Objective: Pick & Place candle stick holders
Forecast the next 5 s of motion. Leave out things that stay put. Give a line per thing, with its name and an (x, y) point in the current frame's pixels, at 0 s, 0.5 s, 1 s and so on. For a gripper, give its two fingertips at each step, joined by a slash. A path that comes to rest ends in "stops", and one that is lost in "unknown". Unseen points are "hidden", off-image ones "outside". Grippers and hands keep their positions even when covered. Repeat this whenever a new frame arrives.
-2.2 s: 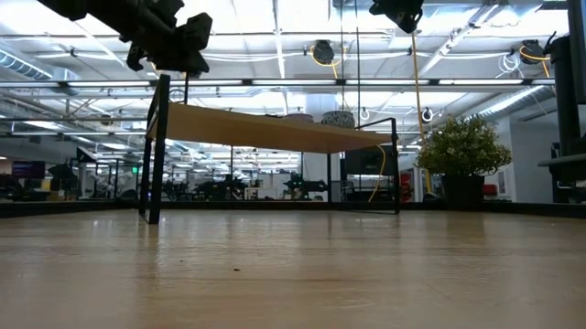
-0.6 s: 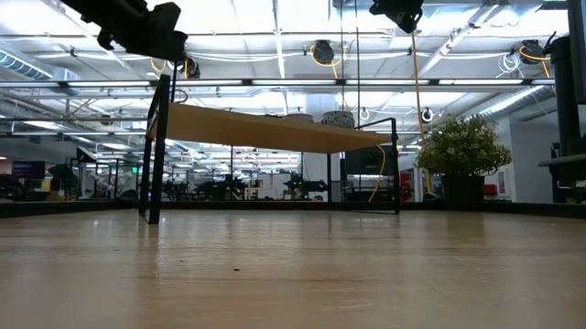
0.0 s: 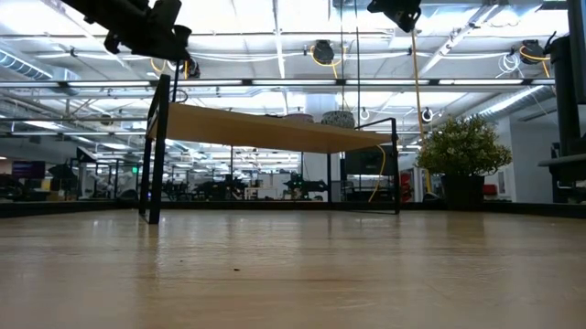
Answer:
short black candlestick holder: (177, 69) (176, 70) (182, 72) (189, 73) stops
robot's left gripper: (185, 57)/(191, 56) (185, 59)/(189, 58) (189, 56)/(192, 55) (197, 65)/(201, 64) (205, 69)/(209, 67) (200, 71)/(210, 69) (192, 75)/(211, 73) (176, 62)/(194, 57) (184, 44)/(195, 28) outside outside

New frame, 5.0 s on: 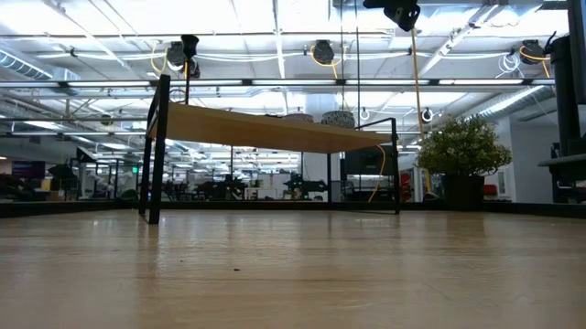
tall black candlestick holder: hidden hidden hidden hidden hidden hidden (104, 38) (158, 22) (218, 11) (227, 26) (221, 38)
robot's left gripper: outside outside outside outside outside outside outside outside outside outside (199, 6)/(201, 5)
robot's right gripper: outside/(366, 6) outside/(366, 5) outside/(387, 6) (427, 11)/(423, 21) (430, 15)/(426, 25) (431, 15)/(426, 24) (431, 15)/(426, 24) (431, 15)/(426, 24) (430, 16)/(426, 25) (427, 21)/(424, 29) (428, 24)/(425, 32)

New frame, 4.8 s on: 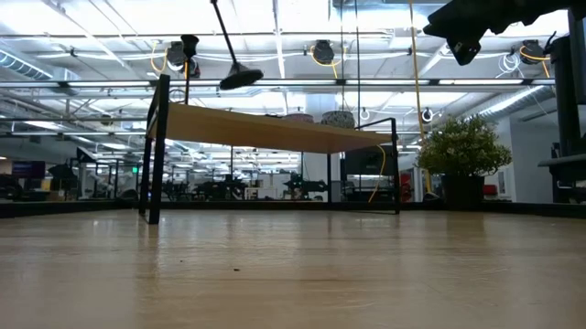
tall black candlestick holder: (227, 36) (212, 42) (198, 49) (186, 54) (186, 56) (187, 57) (192, 57) (193, 57) (196, 58) stops
robot's left gripper: outside (189, 7)/(190, 6) (174, 15)/(175, 14) (170, 19)/(171, 18) (172, 23)/(174, 22) (172, 25)/(176, 23) (178, 25)/(183, 22) (179, 27)/(187, 22) (176, 30)/(191, 19) (174, 8)/outside outside
robot's right gripper: (428, 22)/(424, 30) (428, 24)/(425, 32) (428, 24)/(424, 32) (427, 23)/(424, 31) (427, 23)/(424, 31) (427, 23)/(424, 31) (427, 23)/(424, 31) (428, 23)/(424, 31) (428, 23)/(424, 31) (429, 25)/(425, 33) (436, 11)/(431, 21)

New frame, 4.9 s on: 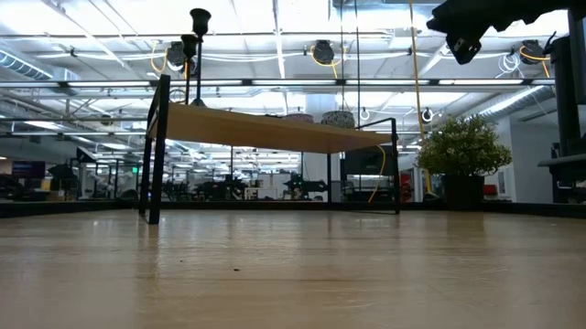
robot's left gripper: outside outside (124, 4)/outside outside (110, 18)/outside (105, 16)/outside (111, 10)/outside (129, 31)/(123, 19) stops
robot's right gripper: (431, 17)/(427, 26) outside outside outside outside outside outside outside outside outside outside

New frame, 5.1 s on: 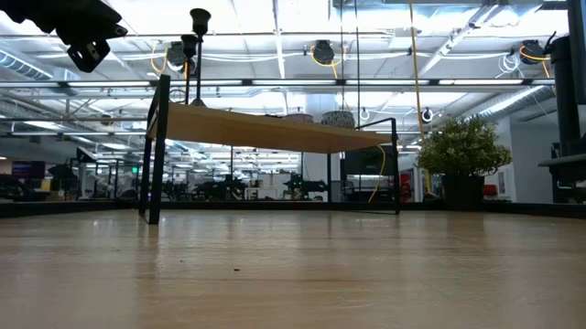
tall black candlestick holder: hidden hidden hidden hidden hidden hidden hidden (537, 145) (379, 53) (331, 41) hidden
robot's left gripper: (128, 35)/(122, 23) (128, 35)/(123, 23) (128, 35)/(123, 23) (128, 36)/(122, 24) (128, 37)/(122, 25) (133, 42)/(128, 31) (147, 36)/(143, 24) (145, 12)/outside outside outside outside
robot's right gripper: outside outside outside outside outside outside outside (572, 6)/(571, 9) outside/(426, 0) outside outside

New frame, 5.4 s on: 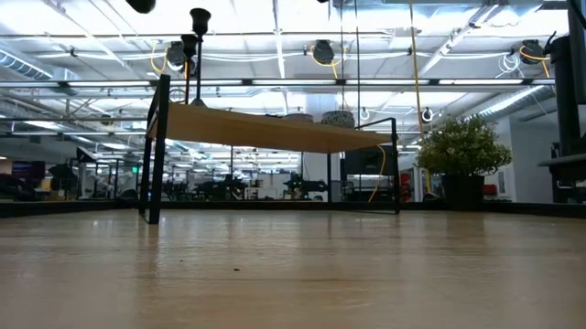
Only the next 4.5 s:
robot's right gripper: outside outside outside outside outside outside outside outside outside (355, 0)/(355, 1)

